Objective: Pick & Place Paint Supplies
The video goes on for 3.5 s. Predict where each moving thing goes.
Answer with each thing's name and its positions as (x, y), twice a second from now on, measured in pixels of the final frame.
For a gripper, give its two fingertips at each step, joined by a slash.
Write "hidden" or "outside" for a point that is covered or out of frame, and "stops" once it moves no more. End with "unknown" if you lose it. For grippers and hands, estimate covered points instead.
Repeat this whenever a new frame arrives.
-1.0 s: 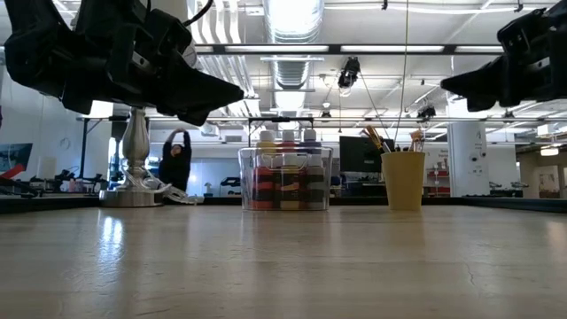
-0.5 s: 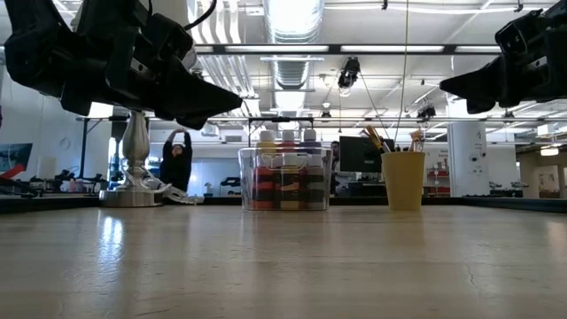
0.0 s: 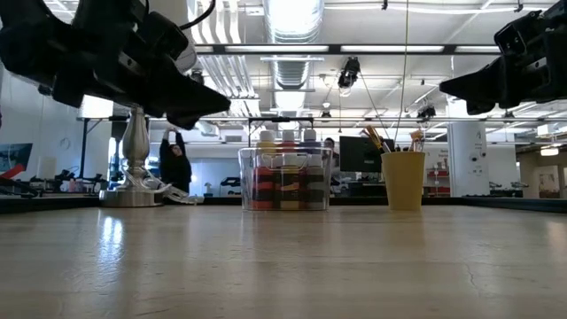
robot's left gripper: (231, 102)/(227, 98) (185, 69)/(179, 65) (145, 88)/(138, 85) (134, 94)/(127, 91) (133, 78)/(125, 74) stops

